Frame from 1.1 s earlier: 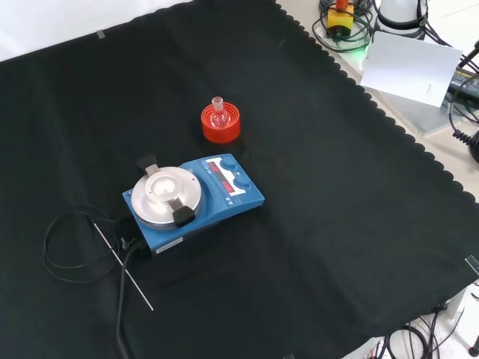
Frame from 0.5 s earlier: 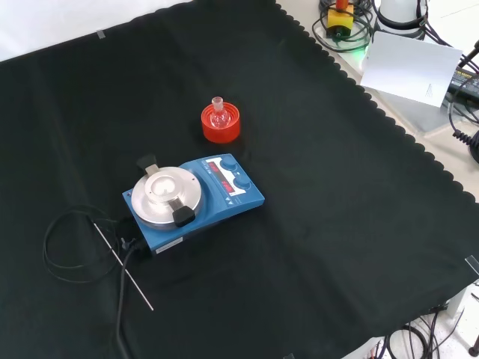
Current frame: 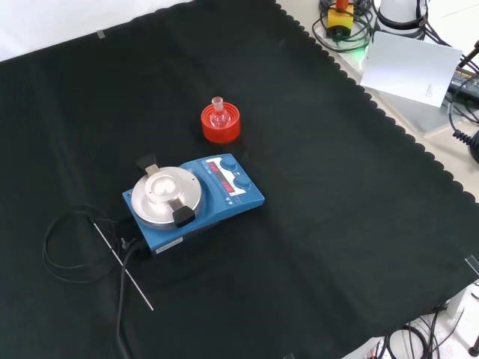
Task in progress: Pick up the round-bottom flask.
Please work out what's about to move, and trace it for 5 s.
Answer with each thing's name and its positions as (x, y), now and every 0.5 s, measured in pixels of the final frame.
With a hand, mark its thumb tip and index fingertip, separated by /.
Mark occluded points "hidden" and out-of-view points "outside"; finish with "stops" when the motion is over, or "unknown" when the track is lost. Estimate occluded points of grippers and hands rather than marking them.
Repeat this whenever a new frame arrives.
white five-fingered robot hand: outside outside (223, 30)/(184, 21) (227, 50)/(188, 42) (231, 75)/(194, 68) (233, 89)/(196, 82) (230, 88)/(195, 80) (232, 97)/(199, 90) (237, 106)/(204, 101) (233, 107)/(201, 101) (230, 108)/(201, 101)

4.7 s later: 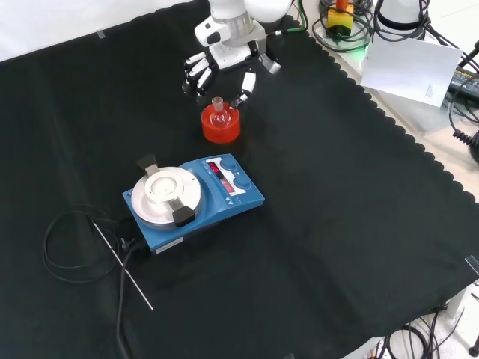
white five-fingered robot hand: (231, 108)/(200, 102) (229, 108)/(201, 101) (227, 108)/(202, 100) (224, 107)/(206, 100) (223, 106)/(202, 100) (224, 108)/(193, 101) (223, 112)/(194, 106) (222, 117)/(195, 110) (221, 120)/(197, 114) (220, 121)/(198, 116) (220, 114)/(200, 108)

